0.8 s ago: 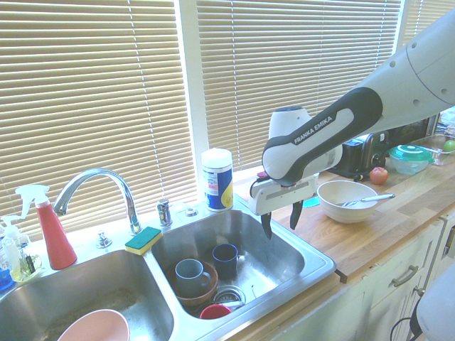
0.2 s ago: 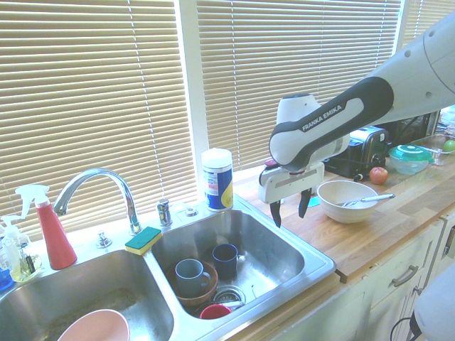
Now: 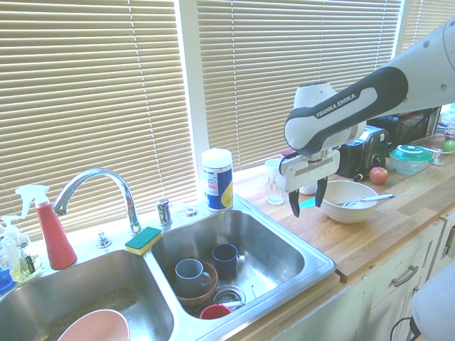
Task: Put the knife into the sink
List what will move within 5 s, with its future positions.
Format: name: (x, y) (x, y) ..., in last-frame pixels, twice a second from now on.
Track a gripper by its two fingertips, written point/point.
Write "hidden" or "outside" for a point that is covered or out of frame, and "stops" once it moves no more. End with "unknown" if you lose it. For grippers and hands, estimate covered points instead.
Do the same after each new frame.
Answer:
silver table knife: (368, 200) (368, 200) (368, 200) (368, 200) (367, 200) (366, 200) (363, 199) (353, 183) (304, 175) (252, 201) (229, 237)
robot gripper: (297, 217)/(318, 207) (362, 203)/(371, 189) (376, 201)/(384, 188) (383, 202)/(391, 188) (385, 204)/(391, 192) (388, 202)/(392, 196) (386, 202)/(390, 198) (375, 187)/(379, 183) (321, 185)/(327, 182) (263, 217)/(271, 214) (239, 256)/(247, 253)

